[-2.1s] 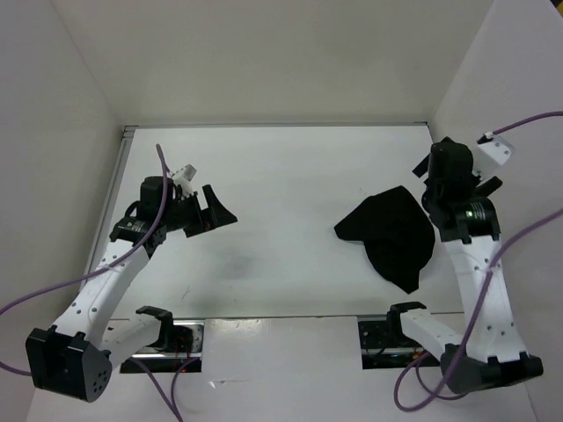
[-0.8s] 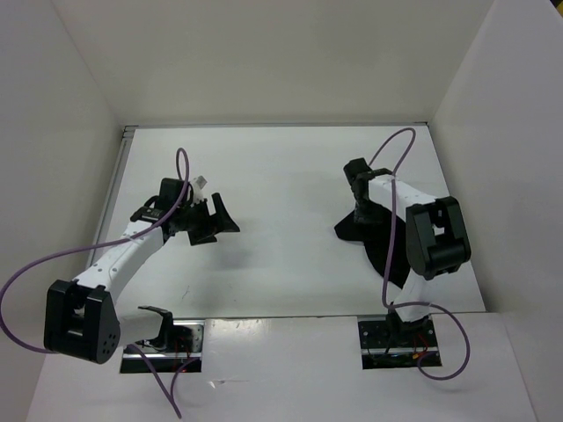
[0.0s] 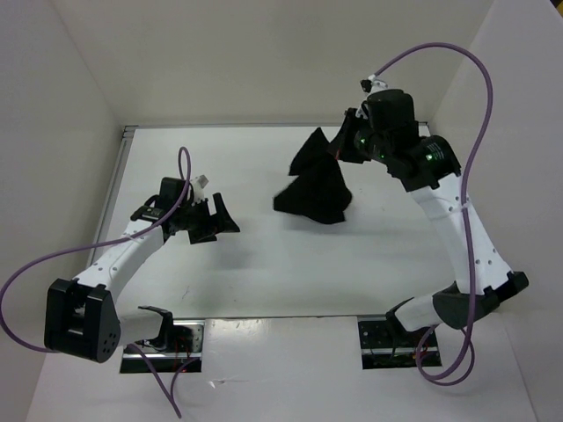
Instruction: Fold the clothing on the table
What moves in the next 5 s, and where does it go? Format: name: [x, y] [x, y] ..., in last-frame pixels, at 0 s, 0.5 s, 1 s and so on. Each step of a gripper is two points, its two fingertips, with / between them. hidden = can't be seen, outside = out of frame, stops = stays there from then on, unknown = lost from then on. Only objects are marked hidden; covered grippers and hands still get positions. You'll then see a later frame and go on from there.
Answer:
black cloth: [316, 185] [307, 217] [324, 241] [324, 241] [323, 241] [309, 240] [294, 231] [295, 228] [297, 219] [298, 211] [287, 202]
robot's left gripper: [217, 237]/[238, 229] [217, 238]/[238, 229] [225, 237]/[246, 229] [260, 232]/[280, 231] [286, 233]/[286, 233] [270, 241]/[270, 241] [257, 244]/[259, 244] [259, 245]/[262, 244] [244, 233]/[264, 227] [223, 220]/[244, 212] [217, 217]/[238, 208]
robot's right gripper: [329, 147]/[329, 147] [369, 183]/[372, 185] [351, 210]/[364, 216] [338, 244]/[350, 252] [337, 264]/[347, 272] [332, 268]/[338, 272] [321, 231]/[330, 236] [326, 251]/[336, 255] [325, 243]/[325, 243] [296, 195]/[296, 195] [246, 127]/[246, 127]

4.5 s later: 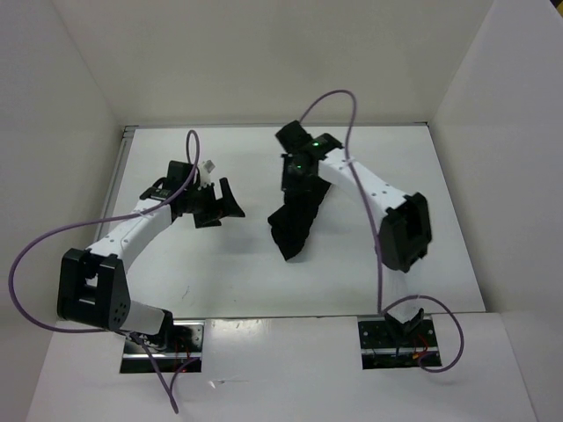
black cloth: [298, 211] [288, 202] [277, 194] [270, 187] [264, 182] [275, 221] [282, 235] [283, 230] [280, 218] stops
robot's left gripper: [222, 222]/[243, 214] [217, 217]/[237, 208] [216, 221]/[237, 212] [216, 222]/[236, 212] [207, 216]/[227, 204] [209, 218]/[228, 206] [240, 241]/[245, 239] [250, 220]/[250, 220] [235, 212]/[248, 205] [264, 242]/[270, 237] [276, 235]/[280, 233]
robot's right gripper: [287, 195]/[287, 195] [250, 121]/[250, 121] [296, 189]/[296, 189] [274, 159]/[274, 159] [279, 106]/[279, 106] [333, 235]/[333, 235] [336, 250]/[336, 250] [329, 255]/[329, 255] [325, 250]/[325, 250] [331, 235]/[331, 235] [333, 236]/[333, 236]

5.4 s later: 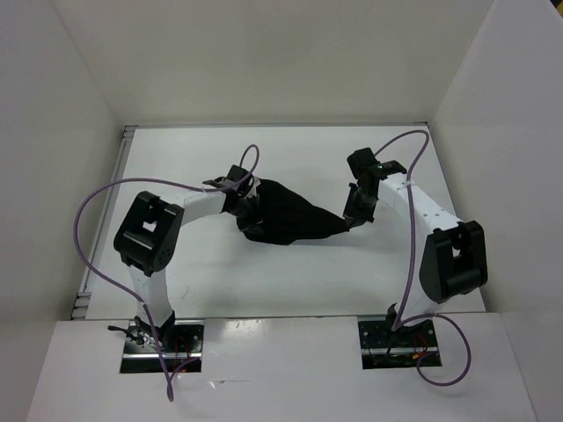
black cloth: [288, 216] [287, 213] [289, 214] [290, 214] [291, 215] [292, 216] [286, 210] [281, 211] [284, 222] [290, 192] [296, 163]
robot's left gripper: [266, 233]/[266, 233] [243, 212]/[253, 209] [246, 231]/[257, 227] [264, 223]/[266, 221] [269, 233]/[276, 228] [274, 234]/[278, 231] [264, 204]/[264, 204] [254, 212]/[254, 212] [252, 241]/[252, 241] [252, 196]/[252, 196] [249, 153]/[249, 153]
robot's right gripper: [349, 227]/[349, 227] [347, 227]/[347, 227] [350, 232]/[350, 232] [350, 233]/[350, 233] [350, 233]/[350, 233] [350, 233]/[350, 233] [353, 229]/[353, 229] [351, 213]/[351, 213] [348, 224]/[348, 224] [349, 198]/[349, 198] [356, 146]/[356, 146]

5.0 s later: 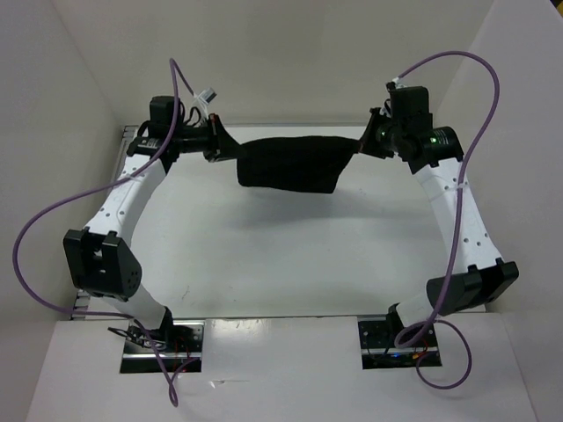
black cloth: [296, 163] [288, 222] [285, 232] [284, 210] [278, 215] [274, 220] stops
robot's left gripper: [249, 153]/[249, 153] [232, 198]/[232, 198] [256, 190]/[256, 190] [250, 173]/[250, 173] [239, 195]/[239, 195] [234, 205]/[234, 205] [221, 213]/[223, 207] [217, 213]/[222, 206] [224, 232]/[231, 225] [233, 234]/[235, 233] [238, 216]/[238, 216]
robot's right gripper: [356, 146]/[356, 146] [364, 171]/[364, 171] [322, 186]/[322, 186] [326, 178]/[326, 178] [325, 214]/[325, 214] [318, 231]/[318, 231] [316, 240]/[318, 240] [312, 213]/[323, 213] [306, 210]/[317, 211] [307, 212]/[318, 213] [310, 218]/[321, 219]

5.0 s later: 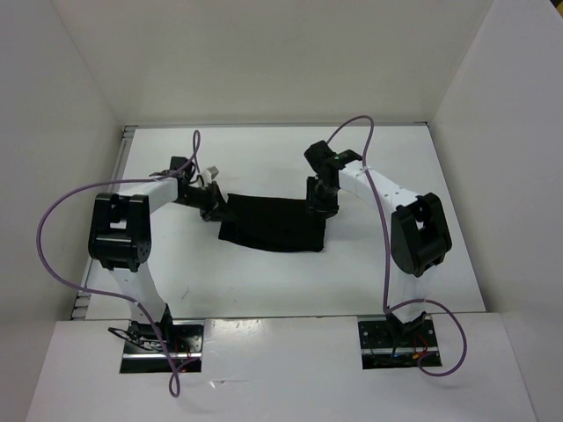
robot's left gripper: [238, 220]/[238, 220] [233, 232]/[233, 232] [230, 235]/[230, 235] [223, 230]/[224, 229] [222, 215]/[224, 213] [248, 212]/[250, 210] [265, 208]/[266, 208] [274, 216]/[276, 216] [273, 220]/[275, 220] [285, 223]/[287, 223] [241, 193]/[249, 192]
robot's right gripper: [310, 218]/[321, 219] [308, 223]/[319, 224] [306, 232]/[316, 233] [313, 226]/[325, 229] [313, 242]/[320, 244] [310, 246]/[310, 246] [312, 244]/[312, 244] [313, 241]/[313, 241] [316, 234]/[316, 234] [319, 225]/[319, 225] [320, 227]/[320, 227]

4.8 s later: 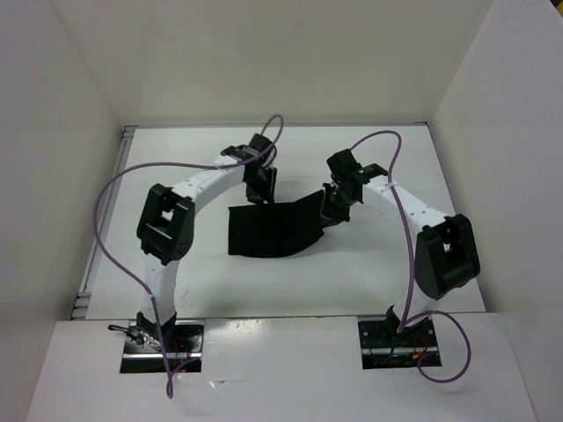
black cloth: [275, 228] [275, 228] [272, 231] [269, 233] [268, 237] [266, 238] [264, 239] stops
robot's left gripper: [264, 205]/[273, 205] [221, 226]/[227, 226] [233, 235]/[238, 235] [237, 236]/[242, 236] [237, 237]/[243, 236] [238, 237]/[244, 236] [228, 224]/[235, 222] [246, 212]/[251, 211] [240, 234]/[243, 234] [230, 236]/[238, 235] [219, 244]/[236, 238]
robot's right gripper: [320, 226]/[320, 226] [320, 227]/[320, 227] [301, 222]/[301, 222] [271, 230]/[271, 230] [255, 237]/[255, 237] [245, 239]/[245, 239] [238, 238]/[242, 239] [278, 180]/[282, 182] [292, 195]/[297, 197] [315, 186]/[322, 190] [346, 211]/[357, 220]

